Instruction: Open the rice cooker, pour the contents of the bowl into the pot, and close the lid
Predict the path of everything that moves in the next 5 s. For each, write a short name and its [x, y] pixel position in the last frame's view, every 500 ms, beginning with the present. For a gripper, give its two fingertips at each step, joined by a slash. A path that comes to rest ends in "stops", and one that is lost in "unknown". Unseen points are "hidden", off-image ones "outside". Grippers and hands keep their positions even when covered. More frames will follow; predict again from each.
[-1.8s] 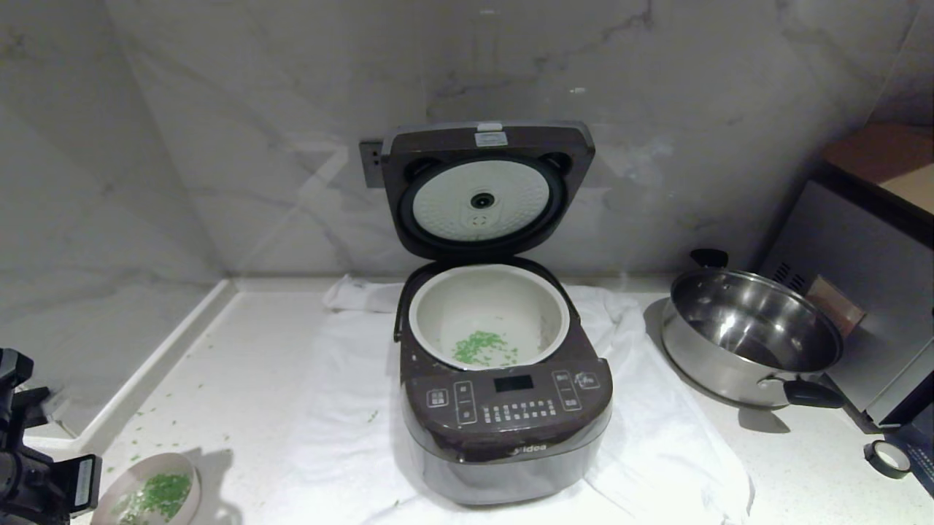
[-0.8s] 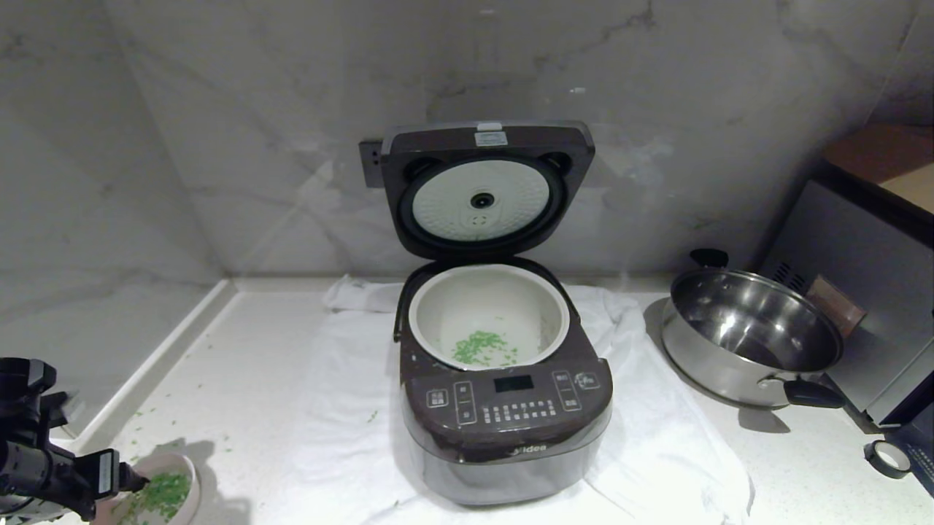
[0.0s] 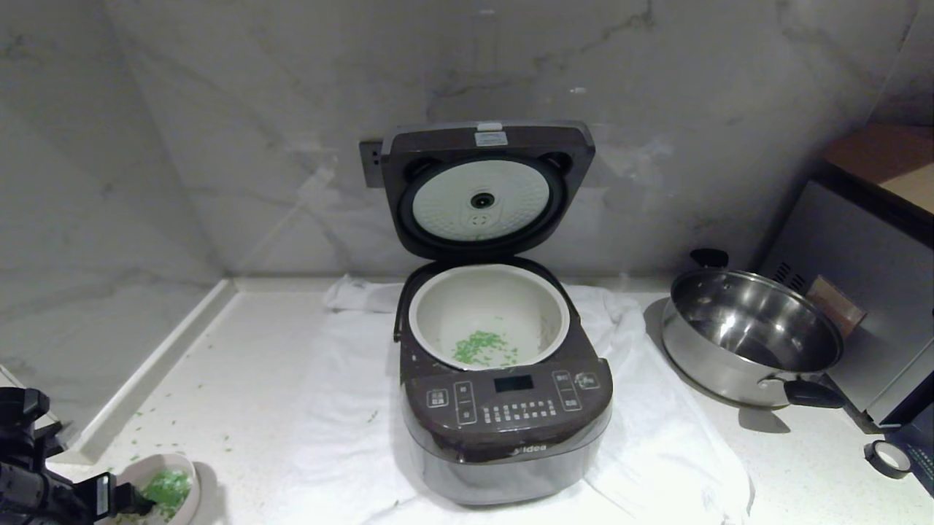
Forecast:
pink bowl: [146, 499] [146, 499] [155, 501] [164, 503] [189, 485] [215, 466] [241, 437] [258, 409] [271, 383] [286, 359] [302, 334]
green and white grains: [155, 500] [155, 500] [164, 502] [173, 504] [198, 487] [224, 468] [251, 439] [268, 410] [278, 383] [293, 359] [307, 334]
robot's left gripper: outside/[148, 512] outside outside outside [164, 517]/[167, 516] [184, 485]/[188, 484] [208, 452]/[211, 451] [229, 420]/[232, 419] [240, 397]/[243, 396] [252, 364]/[255, 363] [270, 346]/[273, 345]

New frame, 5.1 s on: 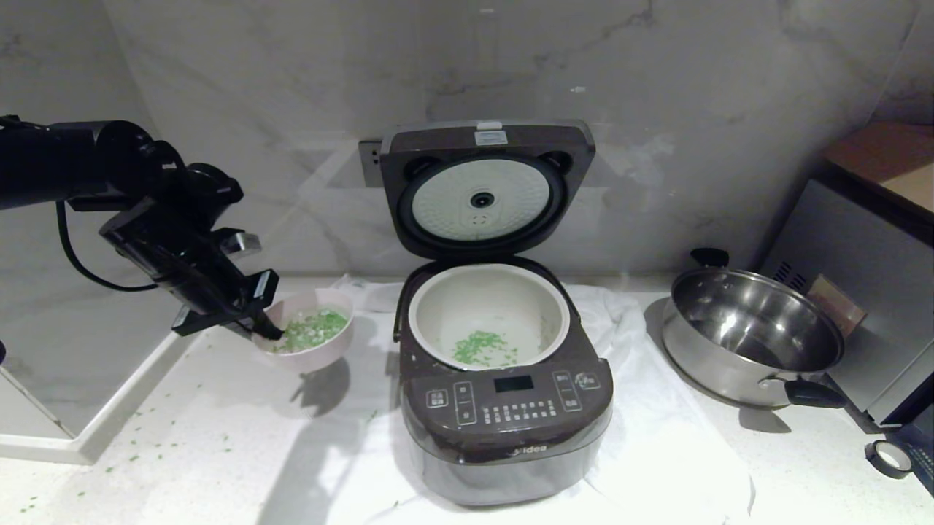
pink bowl: [304, 331] [340, 326] [374, 321] [394, 316] [407, 311] [432, 308] [458, 309] [471, 309] [477, 301] [481, 290] [486, 258]
green and white grains: [309, 331] [346, 326] [380, 321] [397, 315] [408, 313] [431, 311] [460, 314] [472, 317] [476, 312] [478, 315] [480, 324]
robot's left gripper: [274, 344]/[276, 343] [299, 335]/[302, 334] [341, 336]/[344, 335] [359, 330]/[362, 329] [377, 325]/[380, 324] [401, 322]/[403, 320] [429, 326]/[432, 325] [444, 320]/[446, 319] [449, 318]/[452, 317] [454, 312]/[456, 311] [460, 263]/[462, 262]

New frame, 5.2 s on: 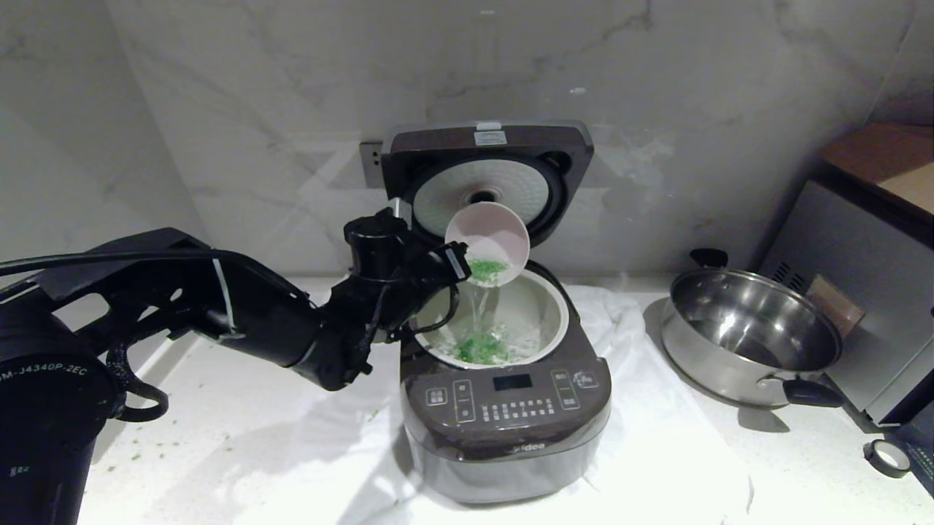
pink bowl: [487, 244] [495, 236] [505, 249] [506, 265] [504, 277] [473, 267] [442, 257] [390, 287] [318, 339] [263, 387] [229, 415]
robot's left gripper: [461, 249]/[463, 248] [471, 238]/[473, 237] [481, 250]/[483, 250] [482, 250]/[484, 249] [482, 283]/[484, 283] [464, 275]/[466, 275] [413, 262]/[415, 261] [357, 294]/[360, 294] [286, 336]/[289, 335] [224, 398]/[227, 398] [195, 432]/[198, 430]

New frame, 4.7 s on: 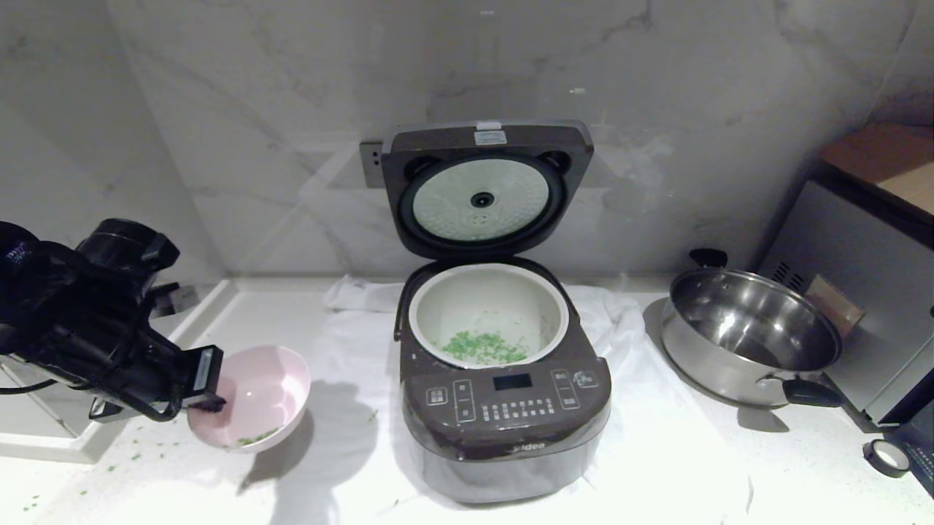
pink bowl: [250, 400] [219, 423] [179, 452] [147, 471] [137, 471] [136, 470] [137, 473] [141, 473] [149, 469] [158, 466] [161, 465]
robot's left gripper: [213, 410]/[216, 409] [187, 442]/[190, 440] [153, 475]/[156, 474] [112, 505]/[115, 503] [110, 503]/[113, 500] [106, 498]/[109, 496] [106, 503]/[109, 501] [88, 515]/[127, 491] [77, 509]/[143, 467] [94, 487]/[169, 443] [129, 450]/[206, 409]

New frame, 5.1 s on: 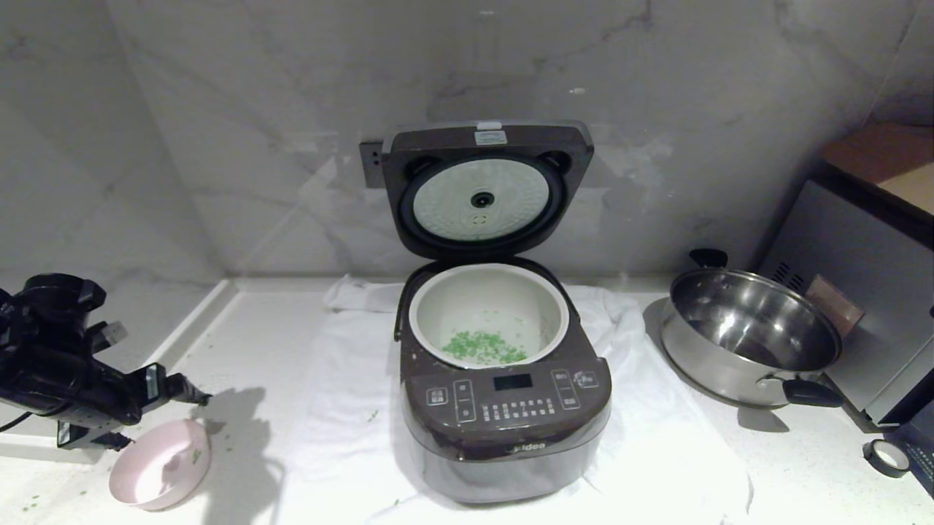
robot's left gripper: [130, 443]/[207, 403] [174, 425]/[205, 411] [214, 378]/[216, 377] [189, 340]/[192, 340] [111, 352]/[113, 353] [56, 473]/[59, 476] outside outside stops

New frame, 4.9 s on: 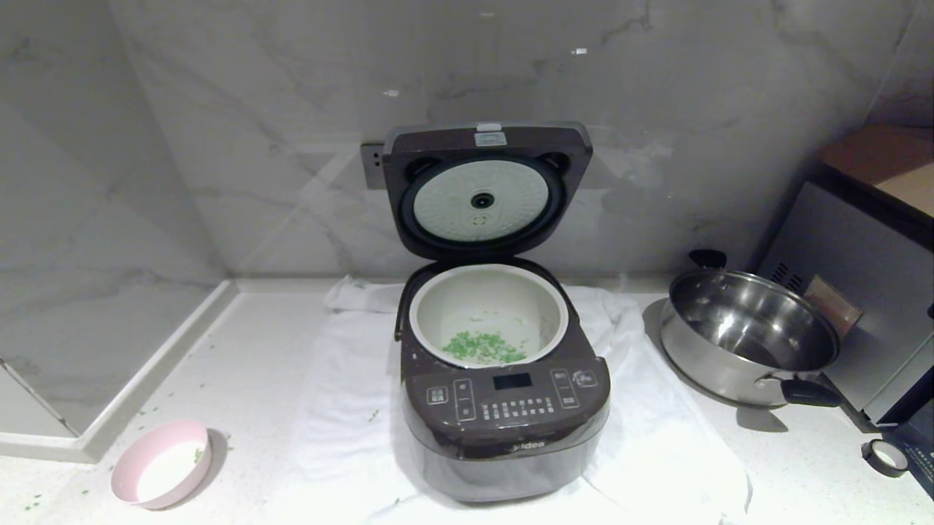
rice cooker lid: [486, 190] [486, 190] [486, 190] [486, 190] [486, 190] [486, 192] [487, 197] [487, 202] [492, 224] [495, 250] [498, 261]
robot's right gripper: outside outside [816, 44]/[818, 44] [676, 29]/[677, 29] [616, 40]/[617, 40] [564, 89]/[565, 89] [554, 102]/[555, 103] [554, 126]/[555, 126] [566, 175]/[567, 175] [562, 214]/[564, 214] [585, 226]/[586, 226]

